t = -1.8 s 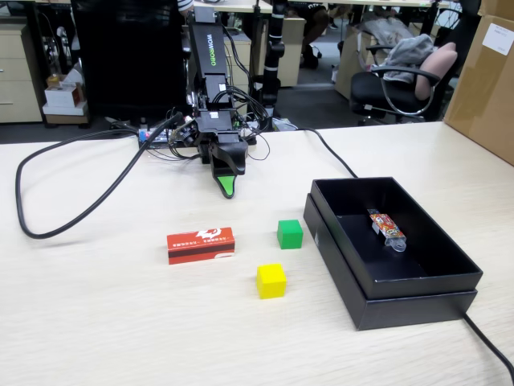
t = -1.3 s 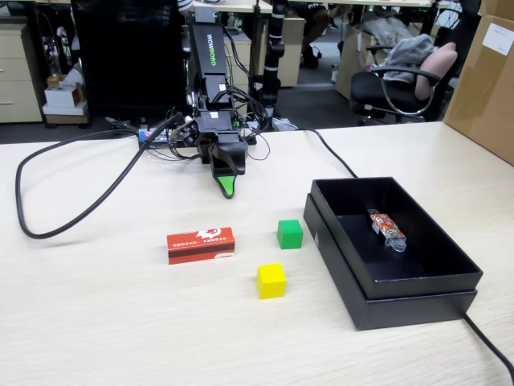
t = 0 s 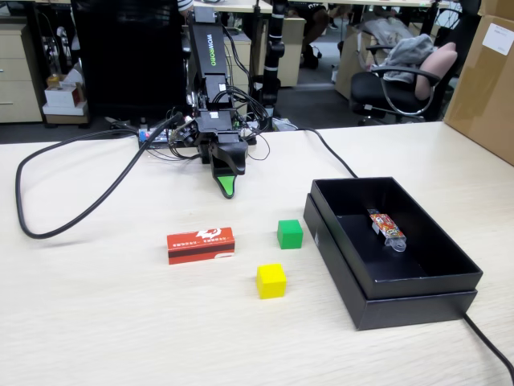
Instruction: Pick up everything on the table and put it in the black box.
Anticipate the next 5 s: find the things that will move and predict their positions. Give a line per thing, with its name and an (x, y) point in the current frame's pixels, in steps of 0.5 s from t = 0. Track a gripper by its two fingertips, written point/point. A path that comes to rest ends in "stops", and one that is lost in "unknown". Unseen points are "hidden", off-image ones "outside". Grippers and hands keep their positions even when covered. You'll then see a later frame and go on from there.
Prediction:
green cube: (290, 234) (290, 234) (290, 234) (290, 234) (290, 234) (290, 234) (290, 234) (290, 234) (290, 234) (291, 212) (320, 158)
black robot gripper: (230, 197)/(240, 174) (230, 197)/(240, 174) (230, 197)/(242, 174) (228, 185)/(243, 177) (245, 184)/(265, 184) (268, 187)/(294, 192) (282, 199)/(310, 212) (280, 220)/(306, 241) (278, 228)/(298, 248) (279, 210)/(294, 223) (307, 165)/(327, 166)

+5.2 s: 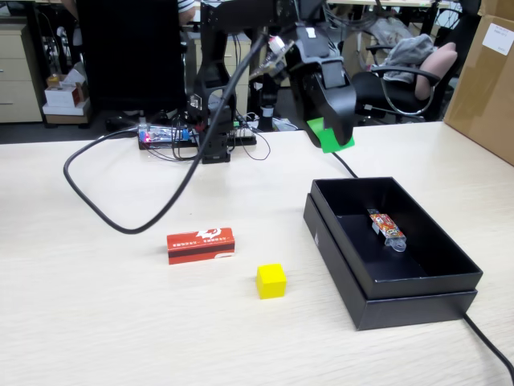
green cube: (335, 136) (356, 185) (346, 199) (345, 233) (345, 240) stops
small red carton: (201, 245) (201, 245) (201, 245) (201, 245) (201, 245) (201, 245) (201, 245) (200, 243) (216, 227) (303, 192) (357, 175)
black robot gripper: (320, 146)/(344, 144) (341, 187)/(366, 195) (334, 199)/(355, 209) (335, 172)/(369, 170) (270, 164)/(297, 159) (225, 194)/(243, 203) (203, 228)/(217, 242) (194, 236)/(203, 255) (211, 226)/(217, 239) (292, 192)/(310, 201) (343, 176)/(368, 183)

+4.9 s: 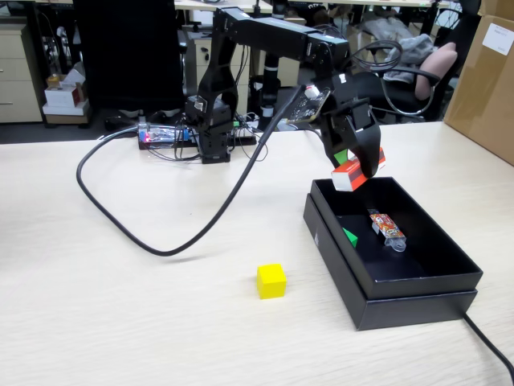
small red carton: (358, 169) (353, 200) (354, 216) stops
yellow cube: (271, 281) (271, 281) (271, 281) (271, 281) (271, 281) (271, 281) (271, 281) (271, 281) (269, 261) (266, 240) (310, 185)
black robot gripper: (344, 170)/(370, 177) (338, 199)/(361, 208) (340, 197)/(383, 198) (311, 138)/(350, 105) (246, 199)/(271, 203) (254, 244)/(281, 248) (255, 256)/(277, 279) (256, 275)/(279, 300) (255, 260)/(272, 280) (254, 244)/(265, 260) (297, 194)/(315, 200)

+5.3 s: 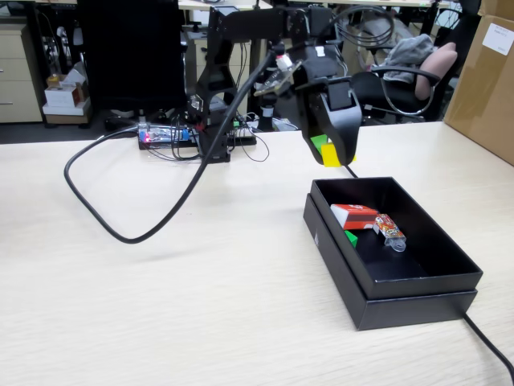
yellow cube: (337, 151) (351, 178) (363, 200) (369, 201) (374, 202) (378, 203) stops
black robot gripper: (323, 163)/(345, 165) (334, 179)/(360, 185) (336, 192)/(364, 200) (299, 190)/(324, 194) (262, 188)/(284, 189) (232, 187)/(252, 184) (233, 192)/(249, 183) (233, 197)/(247, 181) (234, 198)/(245, 180) (233, 198)/(245, 177) (233, 197)/(244, 175)

